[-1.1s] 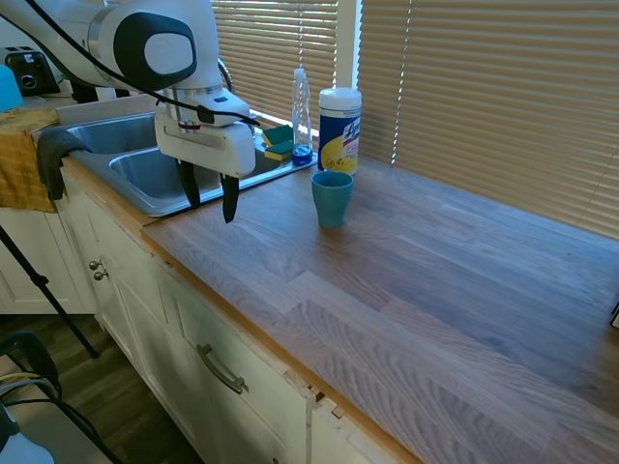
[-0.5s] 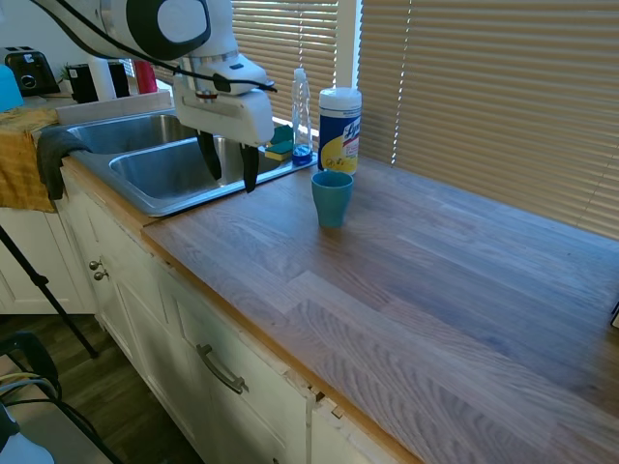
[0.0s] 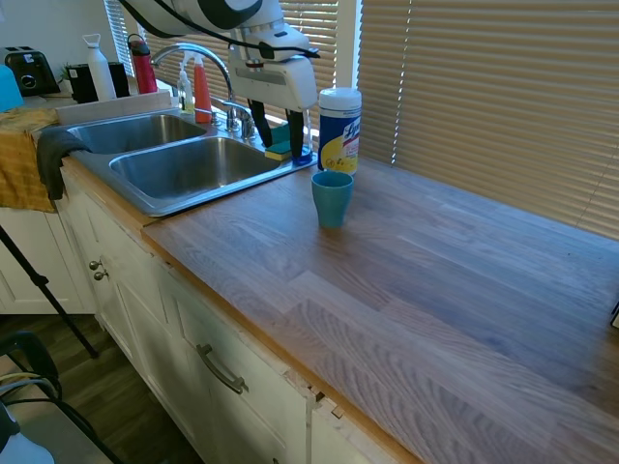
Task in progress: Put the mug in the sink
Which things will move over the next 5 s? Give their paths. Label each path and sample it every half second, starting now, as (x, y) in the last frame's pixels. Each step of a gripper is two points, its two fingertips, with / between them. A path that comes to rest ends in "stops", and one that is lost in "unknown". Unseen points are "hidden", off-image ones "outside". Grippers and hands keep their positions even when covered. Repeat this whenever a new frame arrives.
teal mug: (332, 198) (332, 198) (332, 198) (330, 194) (329, 189) (308, 167) (253, 121) (237, 150) (233, 183) hidden hidden
gripper: (301, 154)/(275, 144) (330, 182)/(308, 170) (333, 203)/(313, 189) (330, 207)/(318, 198) (328, 204)/(323, 201) (311, 173)/(311, 173) (246, 125)/(246, 125) (226, 154)/(226, 154) (230, 196)/(230, 195) (225, 216)/(224, 216) (222, 217)/(222, 217)

